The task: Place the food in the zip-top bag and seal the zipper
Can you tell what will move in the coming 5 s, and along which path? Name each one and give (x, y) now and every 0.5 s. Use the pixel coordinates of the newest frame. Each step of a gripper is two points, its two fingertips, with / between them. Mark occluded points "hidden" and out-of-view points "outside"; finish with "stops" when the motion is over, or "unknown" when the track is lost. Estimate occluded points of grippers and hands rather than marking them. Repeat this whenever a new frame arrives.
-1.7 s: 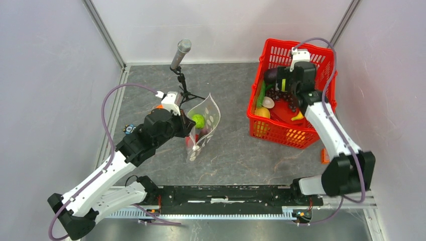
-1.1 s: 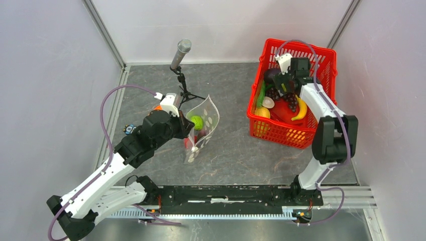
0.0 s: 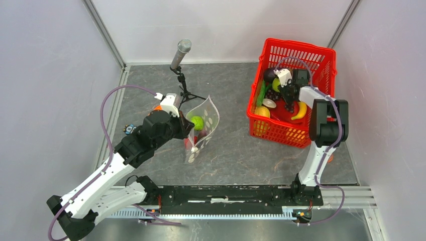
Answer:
clear zip-top bag: (202, 128) (202, 129) (203, 129) (204, 130) (204, 132) (204, 134) (204, 137) (203, 138) (202, 137) (196, 142) (192, 147)
bunch of dark red grapes: (281, 98) (276, 100) (278, 90) (276, 85) (256, 98) (240, 111) (224, 123) (215, 129) (211, 128) (201, 140) (195, 151)
green apple: (279, 85) (280, 90) hidden hidden (287, 95) (289, 96) stops
bumpy green fruit: (197, 123) (198, 124) (198, 124) (200, 125) (201, 126) (203, 126) (204, 125) (204, 125) (202, 125) (200, 128) (199, 133)
pale onion half: (269, 103) hidden (288, 116) (288, 116) hidden hidden (288, 116) stops
robot's left gripper: (193, 124)/(193, 124) (194, 125)/(194, 125) (195, 125)/(195, 125) (196, 126)/(196, 126) (197, 126)/(197, 126) (200, 129)/(200, 129) (202, 133)/(202, 133) (205, 136)/(205, 136) (203, 134)/(203, 134) (198, 129)/(198, 129) (189, 128)/(189, 128)
robot's right gripper: (285, 100)/(288, 98) (279, 95)/(283, 94) (278, 94)/(282, 94) (282, 89)/(286, 87) (260, 104)/(262, 100) (234, 124)/(236, 120) (222, 129)/(224, 125) (219, 128)/(222, 125) (211, 121)/(214, 119) (206, 132)/(212, 124) (221, 122)/(233, 110)

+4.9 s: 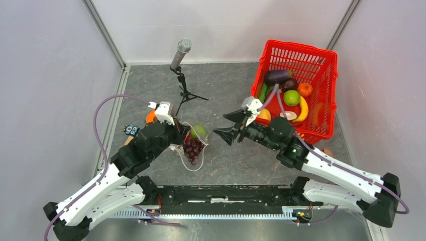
clear zip-top bag: (191, 146) (197, 150) (202, 153) stops
bunch of dark red grapes: (193, 149) (201, 155) (208, 160) stops
green apple: (292, 98) (292, 98) (292, 98) (292, 98) (292, 98) (289, 97) (288, 97) (290, 98) (290, 97) (290, 91) (270, 107)
bumpy green fruit: (198, 131) (202, 138) (206, 145) stops
small red fruit: (187, 138) (188, 145) (190, 151) stops
robot's left gripper: (189, 127)/(189, 127) (198, 130)/(198, 130) (202, 139)/(202, 139) (204, 138)/(204, 138) (202, 138)/(202, 138) (202, 138)/(202, 138) (201, 138)/(201, 138) (201, 138)/(201, 138) (199, 138)/(199, 138) (198, 139)/(198, 139) (201, 136)/(201, 136)
robot's right gripper: (214, 128)/(222, 115) (246, 105)/(266, 98) (284, 85)/(305, 84) (284, 94)/(303, 94) (284, 96)/(300, 96) (285, 95)/(299, 96) (285, 92)/(294, 93) (284, 89)/(302, 91) (282, 94)/(297, 96) (285, 88)/(298, 90) (268, 106)/(278, 99)

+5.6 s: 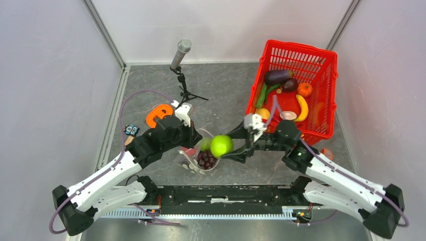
clear zip-top bag: (202, 152) (198, 151) (197, 151) (196, 150) (196, 149) (195, 146) (193, 146) (197, 145) stops
bunch of dark red grapes: (208, 158) (204, 157) (203, 156) (202, 155) (202, 152) (203, 143) (199, 144) (200, 141) (203, 143) stops
green apple: (222, 146) (209, 145) (203, 146) (201, 149) (200, 149) (191, 146) (186, 155) (184, 156) (187, 153) stops
bumpy green fruit: (206, 144) hidden (198, 142) (197, 142) (197, 141) (198, 136) (200, 137) (190, 138) stops
small red fruit: (190, 151) (186, 153) (184, 154) (184, 153) (184, 153) hidden (189, 146) hidden (180, 152) stops
robot's left gripper: (201, 136)/(201, 136) (194, 137)/(194, 137) (190, 137)/(190, 137) (186, 136)/(186, 136) (186, 137)/(186, 137) (176, 132)/(176, 132) (177, 142)/(177, 142) (182, 142)/(182, 142) (186, 138)/(186, 138) stops
robot's right gripper: (221, 153)/(222, 137) (204, 155)/(206, 140) (200, 151)/(203, 132) (210, 136)/(218, 125) (212, 144)/(215, 141) (213, 134)/(213, 134) (208, 133)/(208, 133) (215, 125)/(216, 123) (236, 102)/(250, 94) (273, 86)/(291, 85) (259, 109)/(274, 104)

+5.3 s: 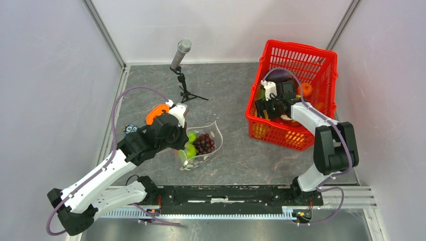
yellow pear: (263, 114) (263, 112) (273, 96) (249, 111) (225, 127) (207, 141) (203, 150) stops
robot's right gripper: (258, 119)/(271, 113) (259, 115)/(268, 111) (269, 100)/(281, 97) (265, 97)/(276, 91) (223, 138)/(226, 125) (208, 141)/(212, 127) (206, 141)/(211, 123) (232, 109)/(251, 98) (278, 81)/(300, 81) (279, 79)/(295, 87) (286, 78)/(297, 83)

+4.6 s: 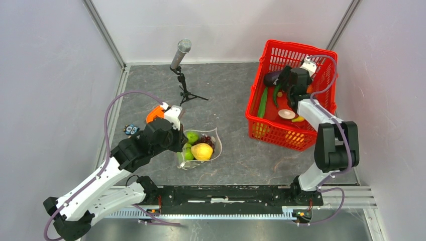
dark red apple: hidden hidden hidden (294, 81) (292, 81) (281, 87) (255, 105) (229, 123) (212, 133) (208, 134) (208, 135)
robot's right gripper: (281, 78)/(296, 86) (284, 81)/(296, 86) (285, 84)/(298, 89) (286, 84)/(298, 89) (285, 86)/(297, 90) (281, 85)/(294, 86) (263, 100)/(273, 92) (232, 130)/(236, 117) (207, 145)/(210, 131) (202, 142)/(208, 127) (206, 138)/(213, 122)

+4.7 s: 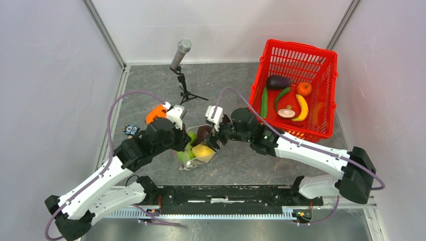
yellow pear: (203, 152) (202, 155) (199, 160) (198, 160) (198, 160) (198, 160) stops
dark red apple: (206, 134) (208, 139) (208, 148) stops
robot's right gripper: (202, 142)/(208, 124) (209, 135)/(214, 124) (205, 150)/(207, 139) (208, 153)/(209, 143) (202, 147)/(204, 137) (205, 143)/(208, 134) (202, 148)/(205, 137) (241, 107)/(258, 95) (272, 86)/(292, 83) (271, 96)/(287, 96) (271, 97)/(287, 97)

